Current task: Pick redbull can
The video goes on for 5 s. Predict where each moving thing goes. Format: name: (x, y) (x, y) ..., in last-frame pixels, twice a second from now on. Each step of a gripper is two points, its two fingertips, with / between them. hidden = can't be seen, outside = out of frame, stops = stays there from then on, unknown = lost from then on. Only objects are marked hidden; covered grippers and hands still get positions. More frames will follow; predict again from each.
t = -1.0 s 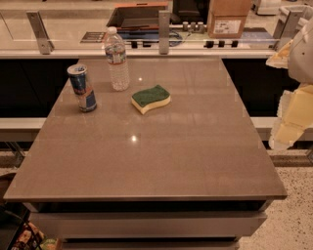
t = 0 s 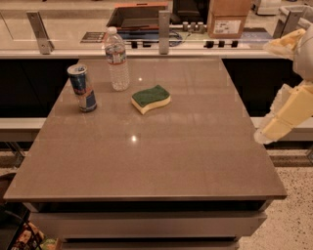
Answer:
robot gripper: (260, 138)/(266, 47) (222, 124)/(235, 28) (163, 103)/(177, 9) (132, 93)/(150, 8) (130, 90)/(151, 7) (114, 95)/(142, 25) (98, 94)/(129, 36) (84, 95)/(116, 46) (73, 98)/(103, 53) (67, 99)/(93, 58) (64, 99)/(86, 64)

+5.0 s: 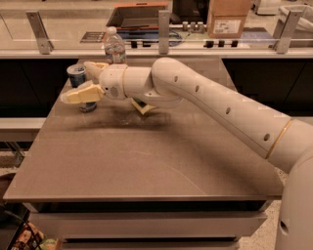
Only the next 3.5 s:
blue and silver Red Bull can: (82, 88) (80, 89) (79, 90) (77, 87) (80, 79) (83, 66) (84, 50) (79, 37)
robot gripper: (64, 99)/(86, 64) (63, 89)/(77, 71) (63, 86)/(75, 73) (62, 84)/(73, 70) (64, 76)/(76, 61) (67, 65)/(78, 47) (68, 54)/(78, 30) (64, 42)/(73, 14)

